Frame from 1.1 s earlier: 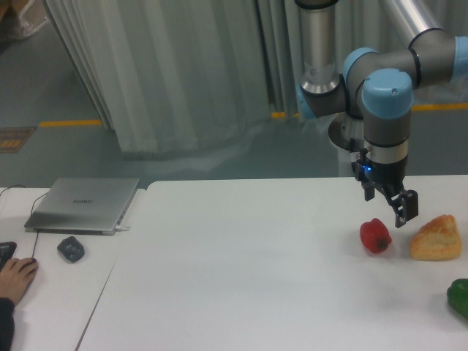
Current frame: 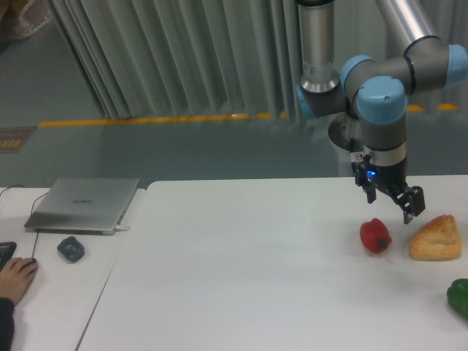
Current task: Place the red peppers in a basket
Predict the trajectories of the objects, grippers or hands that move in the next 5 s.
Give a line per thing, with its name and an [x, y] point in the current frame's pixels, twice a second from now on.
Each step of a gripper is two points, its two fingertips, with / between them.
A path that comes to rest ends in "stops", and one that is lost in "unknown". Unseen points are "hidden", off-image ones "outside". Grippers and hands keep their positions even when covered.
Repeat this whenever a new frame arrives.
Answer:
red bell pepper: [375, 235] [375, 235] [375, 235] [375, 235] [375, 235] [375, 235] [376, 235] [378, 235] [380, 229] [415, 225] [454, 222]
gripper: [407, 221]/[374, 202] [401, 215]/[366, 201] [392, 212]/[355, 204] [390, 222]/[351, 220] [398, 230]/[359, 227] [398, 232]/[360, 230] [398, 238]/[361, 235] [386, 239]/[368, 238] [387, 232]/[371, 231] [410, 222]/[395, 220] outside/[453, 215]

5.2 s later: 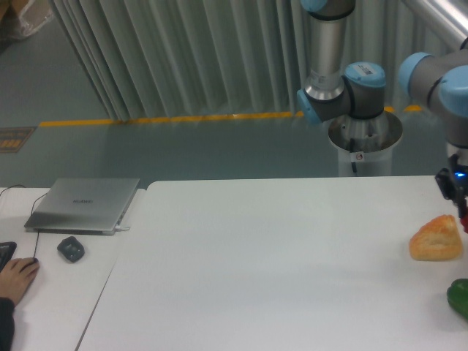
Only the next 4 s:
gripper: outside outside outside outside outside outside outside outside/[439, 217] [441, 226]/[408, 202]

